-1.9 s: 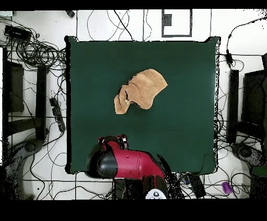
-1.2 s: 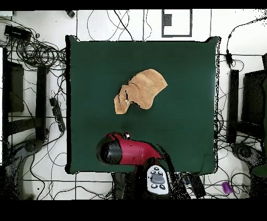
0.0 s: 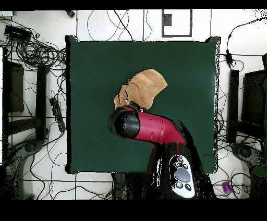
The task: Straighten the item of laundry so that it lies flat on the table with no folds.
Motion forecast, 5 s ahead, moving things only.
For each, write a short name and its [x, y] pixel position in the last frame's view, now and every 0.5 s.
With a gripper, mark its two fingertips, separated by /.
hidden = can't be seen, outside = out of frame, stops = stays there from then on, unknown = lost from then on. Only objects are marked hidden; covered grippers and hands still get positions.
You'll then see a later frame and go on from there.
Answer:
tan towel: [141, 90] [141, 90] [141, 90] [141, 90] [141, 86] [141, 76] [142, 73] [142, 74] [143, 80] [145, 82] [151, 91]
gripper: [132, 110]/[140, 111] [133, 107]/[141, 108] [132, 108]/[140, 109] [131, 108]/[139, 109] [131, 100]/[139, 101] [133, 90]/[141, 92] [138, 88]/[138, 88] [139, 89]/[139, 89] [136, 94]/[136, 94] [142, 97]/[142, 97] [151, 107]/[151, 107]

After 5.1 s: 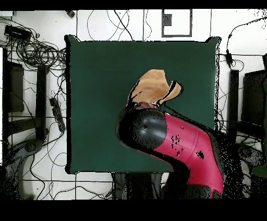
tan towel: [151, 92] [159, 107] [164, 119] [169, 132] [190, 133] [196, 130] [185, 113] [175, 103] [172, 99] [171, 97] [170, 96]
gripper: [151, 108]/[151, 108] [159, 120]/[159, 120] [170, 136]/[170, 136] [177, 148]/[177, 148] [204, 145]/[204, 145] [209, 133]/[209, 133] [200, 111]/[200, 111] [180, 99]/[180, 99] [170, 92]/[170, 92] [161, 92]/[161, 92] [158, 91]/[158, 91]

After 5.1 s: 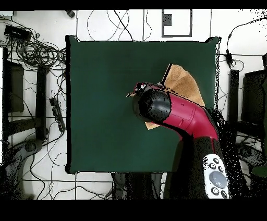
gripper: [154, 87]/[156, 87] [150, 84]/[159, 86] [149, 83]/[159, 85] [145, 84]/[155, 86] [139, 89]/[148, 91] [142, 94]/[150, 96] [145, 94]/[153, 95] [142, 88]/[150, 90] [136, 80]/[144, 81] [139, 72]/[147, 73] [143, 73]/[152, 74]

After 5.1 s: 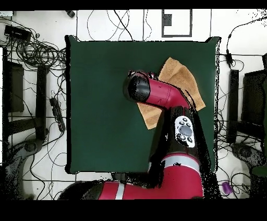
gripper: [143, 73]/[152, 74] [144, 71]/[153, 73] [149, 72]/[159, 74] [158, 84]/[167, 86] [157, 92]/[166, 94] [150, 95]/[159, 96] [143, 96]/[151, 98] [139, 98]/[146, 99] [138, 98]/[146, 99] [137, 97]/[145, 98] [135, 92]/[142, 93]

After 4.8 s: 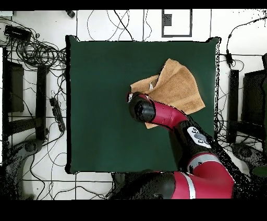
tan towel: [168, 93] [167, 93] [166, 92] [166, 92] [166, 91] [165, 90] stops
gripper: [136, 94]/[144, 95] [131, 89]/[139, 90] [129, 85]/[136, 86] [126, 81]/[134, 82] [125, 76]/[133, 77] [126, 73]/[134, 73] [126, 68]/[134, 69] [126, 66]/[134, 67] [125, 64]/[133, 64] [127, 59]/[136, 59] [136, 55]/[145, 55]

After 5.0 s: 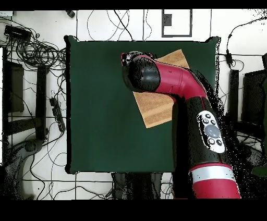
gripper: [135, 55]/[145, 55] [143, 57]/[152, 58] [141, 62]/[150, 63] [140, 65]/[149, 65] [144, 63]/[154, 63] [160, 51]/[171, 52] [171, 55]/[181, 56] [169, 56]/[178, 57] [161, 62]/[169, 63] [157, 70]/[165, 71] [156, 74]/[164, 75]

